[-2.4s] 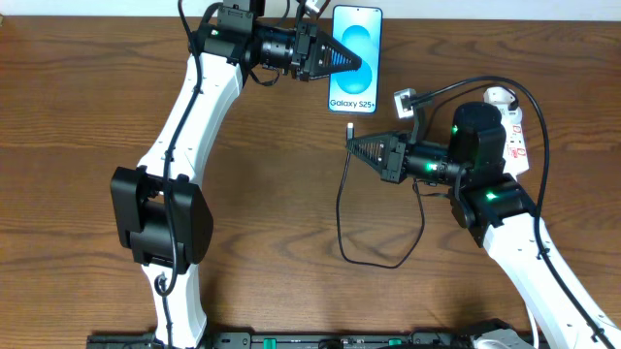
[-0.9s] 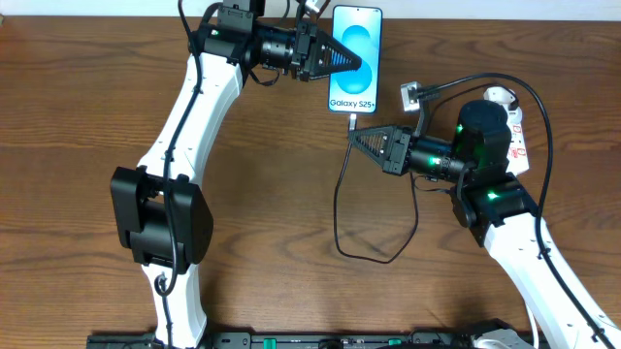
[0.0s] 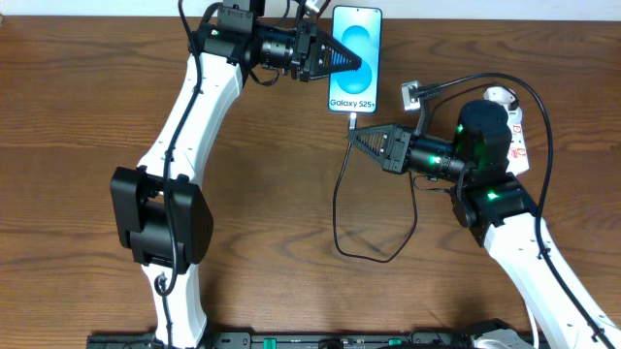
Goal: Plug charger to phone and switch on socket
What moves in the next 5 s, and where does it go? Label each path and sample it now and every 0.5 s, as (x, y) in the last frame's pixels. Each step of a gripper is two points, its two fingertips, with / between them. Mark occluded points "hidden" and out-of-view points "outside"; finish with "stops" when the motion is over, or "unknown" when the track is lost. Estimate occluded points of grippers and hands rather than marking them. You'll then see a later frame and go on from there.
Galaxy smartphone: (355, 60) (355, 60) (355, 60) (355, 59) (354, 58) (354, 58) (353, 57) (352, 56) (352, 56) (347, 65) (344, 93)
robot's left gripper: (358, 62)/(359, 62) (358, 62)/(359, 62) (358, 62)/(359, 62) (358, 62)/(359, 61) (358, 61)/(358, 61) (358, 61)/(358, 61) (356, 60)/(357, 60) (356, 60)/(357, 60) (354, 58)/(355, 58) (357, 60)/(357, 60) (333, 104)/(334, 103)
robot's right gripper: (350, 135)/(350, 135) (350, 135)/(350, 135) (347, 135)/(347, 135) (348, 134)/(348, 134) (347, 132)/(347, 132) (347, 132)/(347, 132) (345, 130)/(345, 130) (350, 128)/(350, 128) (350, 124)/(350, 124) (349, 120)/(362, 127) (350, 136)/(374, 148)

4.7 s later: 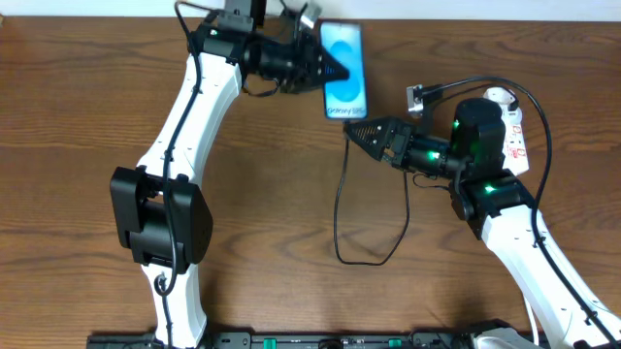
Galaxy smartphone: (343, 71) (344, 108) (344, 139) (340, 143) (338, 149) (337, 152) stops
black charging cable: (407, 187) (411, 191) (415, 195) stops
robot's left gripper: (347, 72)/(348, 71) (337, 122)/(338, 122) (347, 141)/(348, 141) (342, 150)/(343, 149) (341, 155)/(342, 155) (339, 156)/(343, 155) (329, 155)/(349, 153) (313, 152)/(347, 152) (259, 119)/(299, 120) (210, 86)/(257, 85) (210, 86)/(257, 85)
robot's right gripper: (346, 127)/(365, 138) (353, 141)/(379, 154) (361, 140)/(388, 155) (362, 140)/(388, 155) (362, 140)/(388, 155) (362, 141)/(388, 156) (363, 145)/(390, 161) (366, 152)/(396, 169) (371, 161)/(404, 178) (396, 174)/(433, 192) (469, 123)/(518, 148)

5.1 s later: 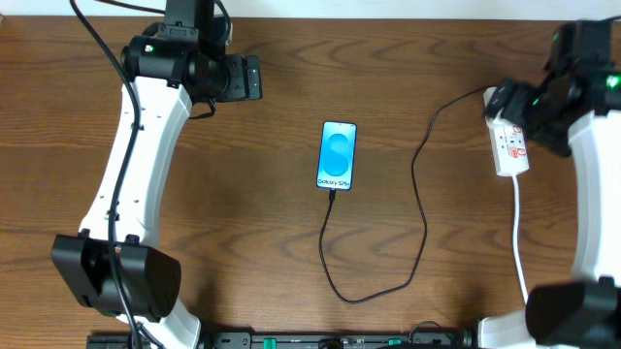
robot's right gripper: (491, 111)/(542, 137) (564, 111)/(599, 149) (531, 121)/(560, 156) (530, 121)/(557, 157) (529, 123)/(557, 158) (526, 126)/(553, 161) (524, 127)/(551, 162) stops

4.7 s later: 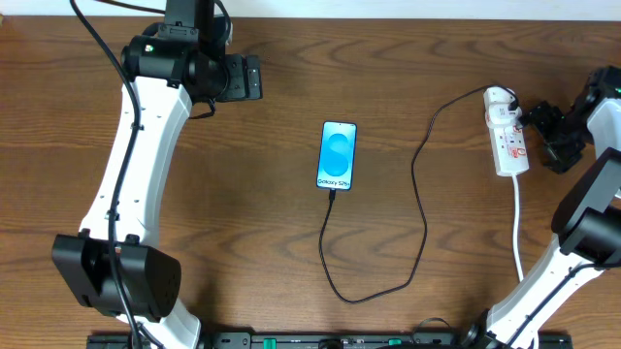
robot's right gripper: (521, 126)/(548, 160) (516, 132)/(543, 167) (528, 139)/(563, 178) (485, 185)/(528, 218) (472, 190)/(512, 222) (448, 181)/(493, 189) (426, 198)/(475, 184) (434, 201)/(486, 192) (451, 197)/(504, 197) stops

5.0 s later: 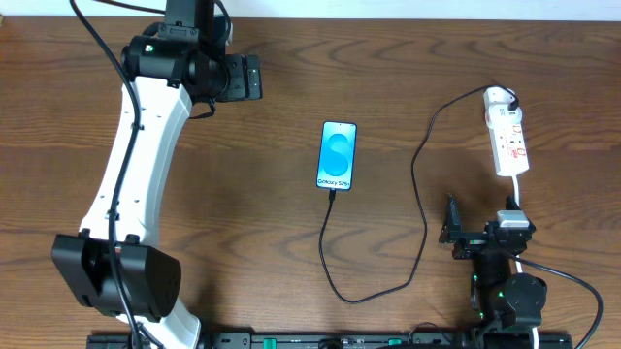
robot's left gripper: (210, 86)/(257, 85) (209, 94)/(256, 92) (182, 164)/(232, 164) (177, 202)/(228, 205) (181, 205)/(230, 207) (177, 206)/(227, 207) (179, 197)/(228, 199) (172, 197)/(223, 197) (166, 199)/(217, 198) stops

